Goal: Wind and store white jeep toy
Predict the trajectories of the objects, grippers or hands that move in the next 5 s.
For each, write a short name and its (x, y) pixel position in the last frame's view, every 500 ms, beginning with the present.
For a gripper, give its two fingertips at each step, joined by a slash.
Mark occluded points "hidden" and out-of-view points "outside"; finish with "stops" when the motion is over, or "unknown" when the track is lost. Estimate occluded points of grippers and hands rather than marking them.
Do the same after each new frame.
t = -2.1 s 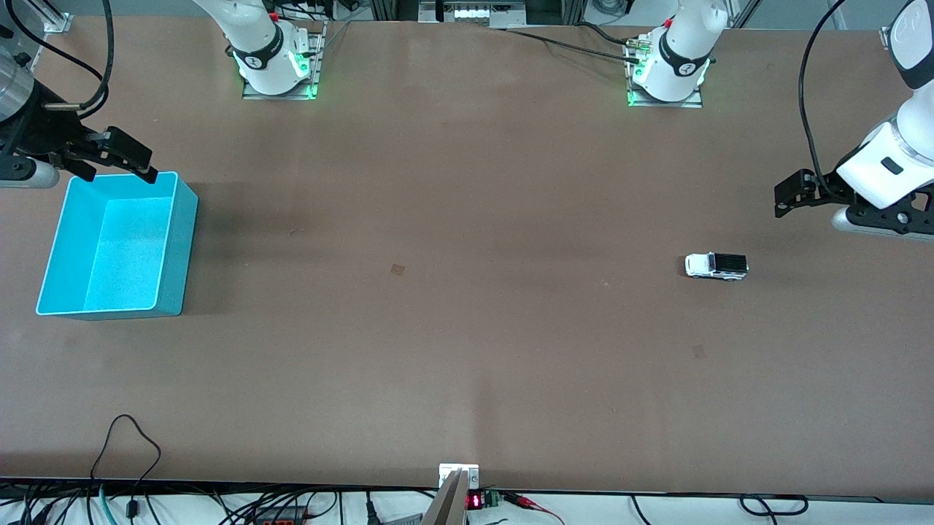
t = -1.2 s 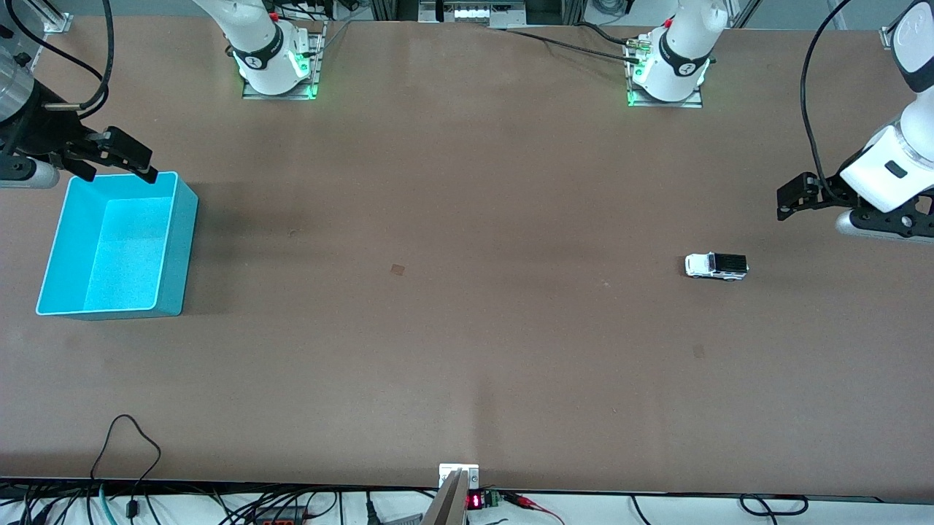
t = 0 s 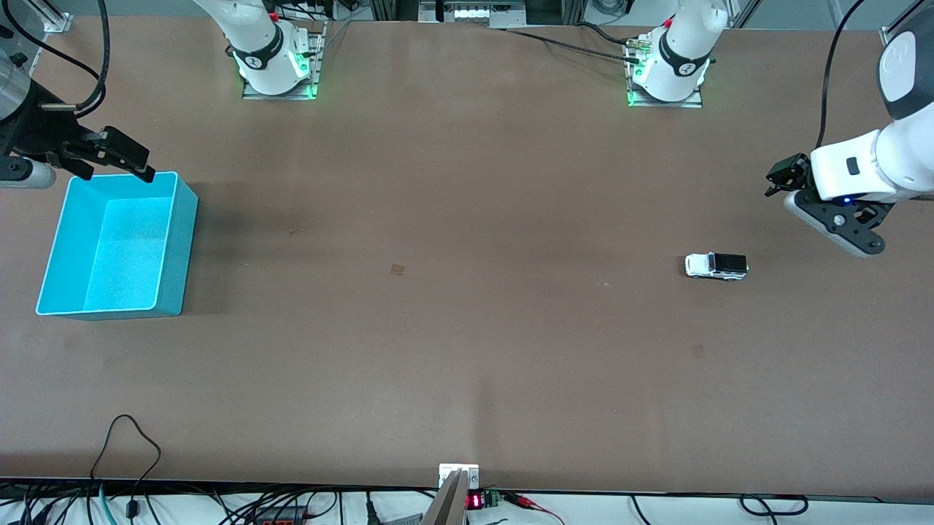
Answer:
robot's left gripper: (771, 193)/(817, 223) (769, 215)/(795, 256) (755, 232)/(775, 272) (762, 231)/(780, 271) (754, 228)/(770, 269) (751, 227)/(763, 268) (745, 229)/(754, 268) (726, 240)/(733, 277) (719, 250)/(723, 283) (721, 258)/(723, 277) (721, 258)/(724, 276)

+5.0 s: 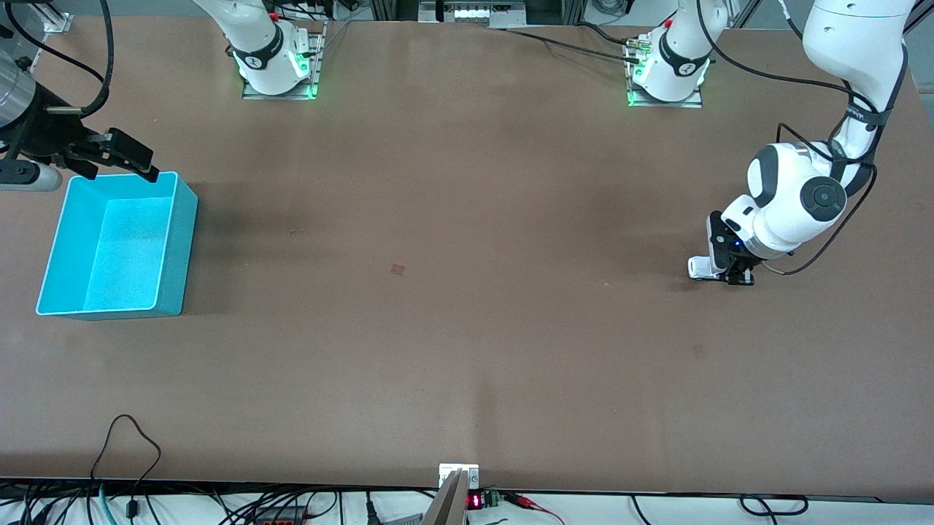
white jeep toy: (719, 268) (727, 268) (752, 268) (777, 267) (802, 267) (811, 267) (815, 266) (807, 264) (780, 261) (751, 259) (670, 255)
robot's left gripper: (721, 258)/(724, 276) (728, 258)/(731, 276) (755, 257)/(759, 275) (782, 256)/(786, 275) (804, 257)/(807, 276) (814, 257)/(816, 276) (819, 257)/(821, 276) (812, 248)/(814, 276) (819, 241)/(821, 277) (828, 233)/(836, 271) (818, 230)/(833, 270)
robot's right gripper: (98, 175)/(153, 177) (98, 175)/(153, 177) (98, 175)/(153, 177) (98, 175)/(153, 177) (97, 175)/(152, 178) (101, 182)/(155, 189) (105, 185)/(159, 191) stops

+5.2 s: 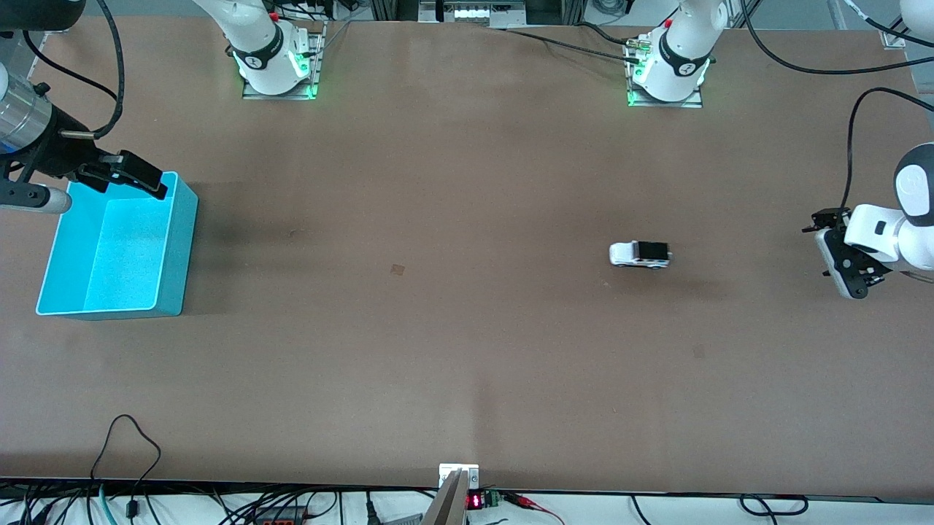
white jeep toy: (641, 254) (534, 249) (435, 242) (345, 235) (274, 230) (240, 228) stops
robot's left gripper: (807, 230)/(826, 269) (783, 205)/(816, 237) (761, 204)/(810, 219) (776, 224)/(829, 219) (779, 208)/(834, 207) (778, 200)/(833, 200) (774, 199)/(830, 200) (767, 198)/(823, 200) stops
robot's right gripper: (108, 188)/(162, 194) (109, 188)/(162, 194) (109, 188)/(162, 194) (110, 189)/(163, 195) (111, 191)/(164, 197) (111, 191)/(164, 197) (123, 188)/(176, 184) (138, 228)/(175, 198) (182, 253)/(206, 218) (214, 249)/(237, 216) (230, 244)/(252, 213)

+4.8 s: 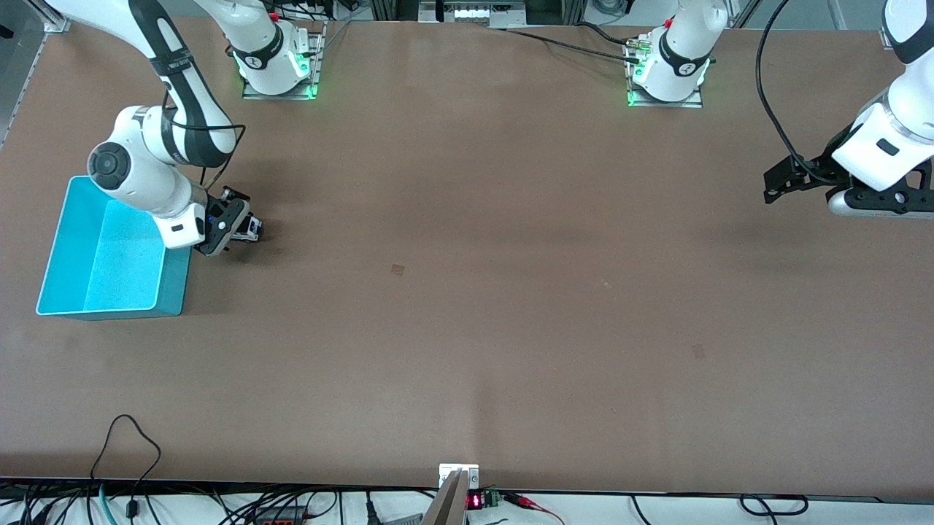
white jeep toy: (233, 227) (233, 227) (233, 228) (229, 232) (211, 250) (186, 259) (137, 243) (131, 230) (132, 227) stops
robot's left gripper: (769, 198)/(825, 200) (766, 196)/(822, 198) (766, 195)/(822, 198) (765, 195)/(821, 198) (756, 193)/(813, 197) (758, 190)/(815, 193) (762, 190)/(820, 193) (765, 190)/(823, 194) (761, 187)/(819, 191) (761, 180)/(820, 185) (755, 176)/(814, 182)
robot's right gripper: (225, 247)/(247, 215) (232, 242)/(253, 211) (230, 242)/(246, 217) (229, 245)/(240, 227) (203, 266)/(221, 250) (176, 271)/(199, 258) (126, 254)/(149, 245) (118, 237)/(139, 233) (118, 243)/(139, 242) (119, 240)/(139, 239) (128, 235)/(147, 234)

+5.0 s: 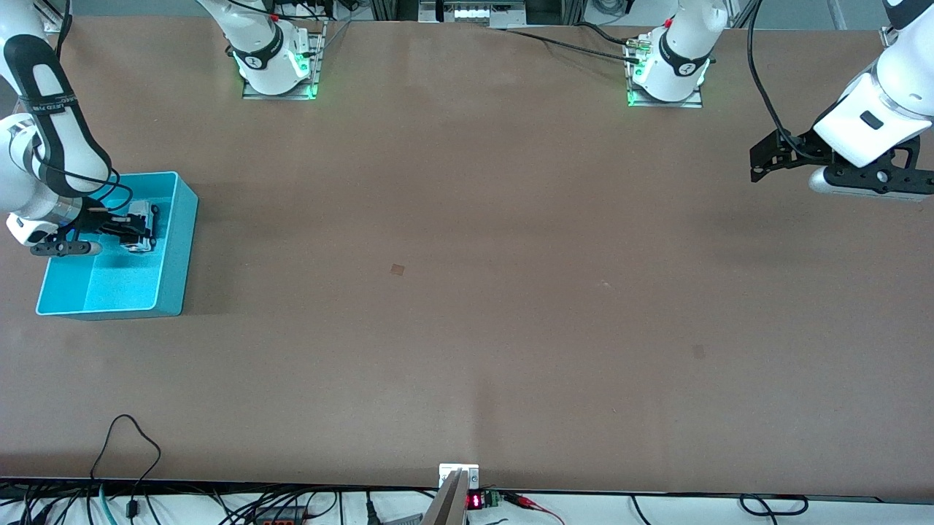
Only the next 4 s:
robot's right gripper: (128, 235)/(147, 234) (127, 234)/(147, 234) (118, 234)/(148, 233) (83, 243)/(123, 239) (66, 242)/(111, 232) (74, 240)/(125, 228) (86, 218)/(140, 210) (96, 186)/(151, 184) (104, 181)/(160, 176)

